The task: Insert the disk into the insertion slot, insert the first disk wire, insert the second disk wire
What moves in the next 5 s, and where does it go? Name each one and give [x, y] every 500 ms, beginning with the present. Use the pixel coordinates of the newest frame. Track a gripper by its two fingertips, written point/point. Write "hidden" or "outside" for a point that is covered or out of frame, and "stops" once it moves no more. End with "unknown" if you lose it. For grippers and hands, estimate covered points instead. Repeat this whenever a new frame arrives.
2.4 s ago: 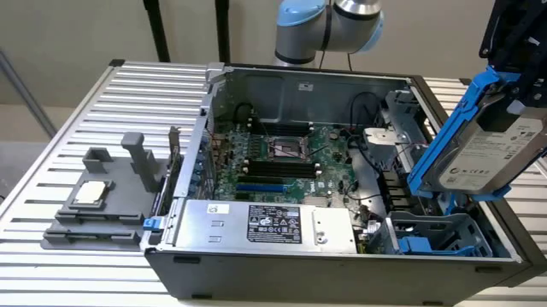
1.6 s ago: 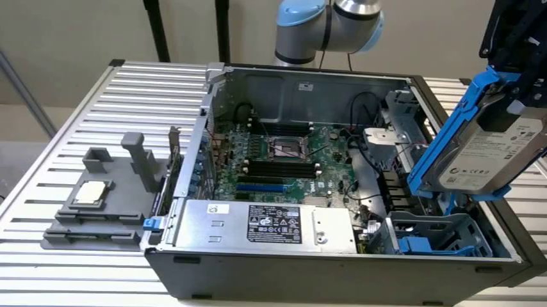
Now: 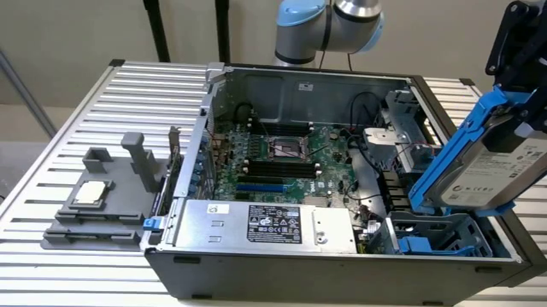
hard disk in blue caddy: [490, 156] [483, 162] [477, 167] [473, 173] [470, 179] [467, 184] [466, 186] [464, 187] [463, 188] stops
gripper: [486, 128]/[500, 145] [478, 135]/[491, 152] [473, 140]/[485, 158] [470, 149]/[482, 166] [468, 156]/[480, 174] [468, 161]/[480, 179] [467, 163]/[479, 181] [465, 164]/[477, 182] [464, 166]/[476, 184] stops

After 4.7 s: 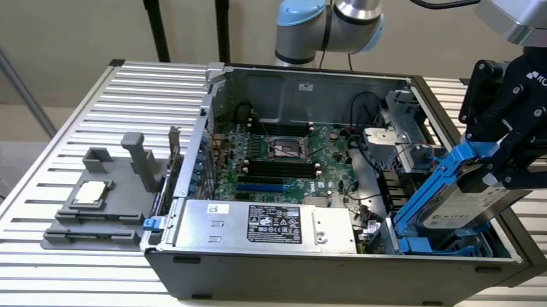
hard disk in blue caddy: [462, 190] [460, 192] [459, 193] [458, 195] [456, 195] [454, 195] [444, 212] [434, 229] [427, 238] [424, 241] [424, 241]
gripper: [463, 167]/[474, 185] [462, 169]/[473, 187] [460, 171]/[471, 189] [458, 173]/[469, 191] [456, 174]/[467, 192] [454, 173]/[464, 191] [453, 173]/[463, 190] [450, 169]/[466, 195] [452, 167]/[469, 196] stops

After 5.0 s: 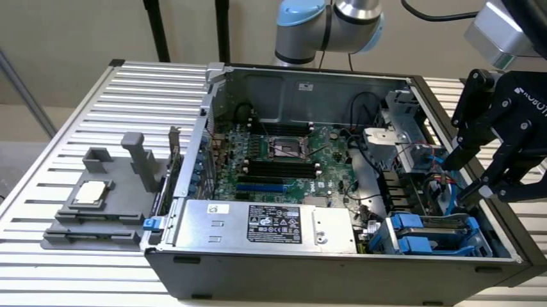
gripper: [455, 167]/[472, 196] [455, 167]/[472, 196] [461, 167]/[479, 196] [479, 168]/[497, 196] [493, 170]/[512, 197] [495, 170]/[513, 197] [488, 171]/[506, 197] [484, 176]/[501, 201] [482, 181]/[499, 206] [480, 185]/[497, 211] [476, 186]/[493, 211]

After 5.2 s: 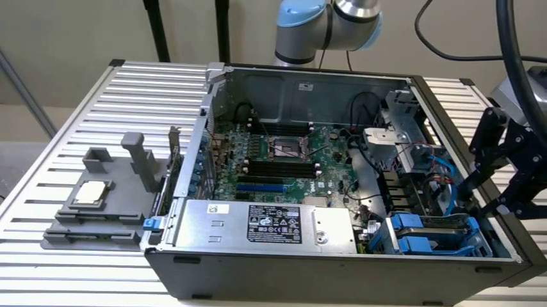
gripper: [474, 186]/[491, 211] [470, 187]/[488, 212] [467, 188]/[485, 213] [461, 188]/[479, 213] [456, 182]/[473, 206] [453, 177]/[471, 201] [458, 186]/[477, 212] [455, 193]/[473, 219] [448, 193]/[466, 219] [449, 192]/[467, 218] [453, 197]/[471, 223]

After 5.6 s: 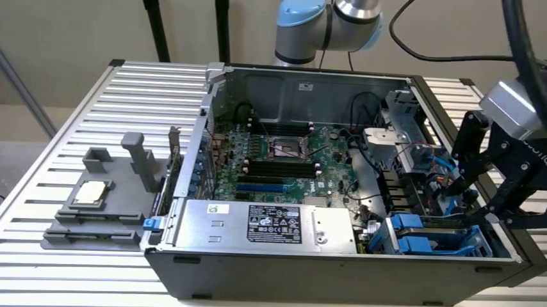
gripper: [460, 192]/[480, 218] [471, 185]/[493, 211] [488, 185]/[511, 212] [497, 189]/[520, 216] [494, 198]/[518, 225] [489, 205]/[513, 232] [477, 209]/[500, 236] [470, 210]/[492, 236] [467, 208]/[489, 234] [463, 205]/[486, 230] [462, 204]/[484, 228]

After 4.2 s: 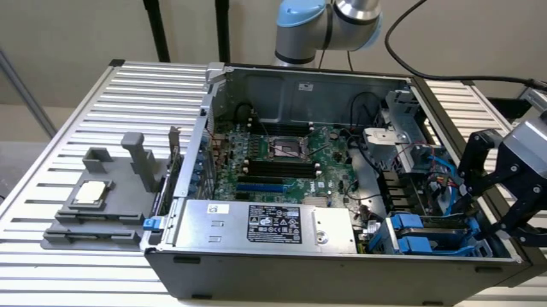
gripper: [465, 207]/[488, 233] [463, 204]/[485, 229] [462, 204]/[483, 228] [461, 202]/[483, 226] [460, 200]/[482, 224] [463, 202]/[479, 220] [465, 202]/[481, 219] [465, 202]/[481, 219] [469, 207]/[476, 214] stops

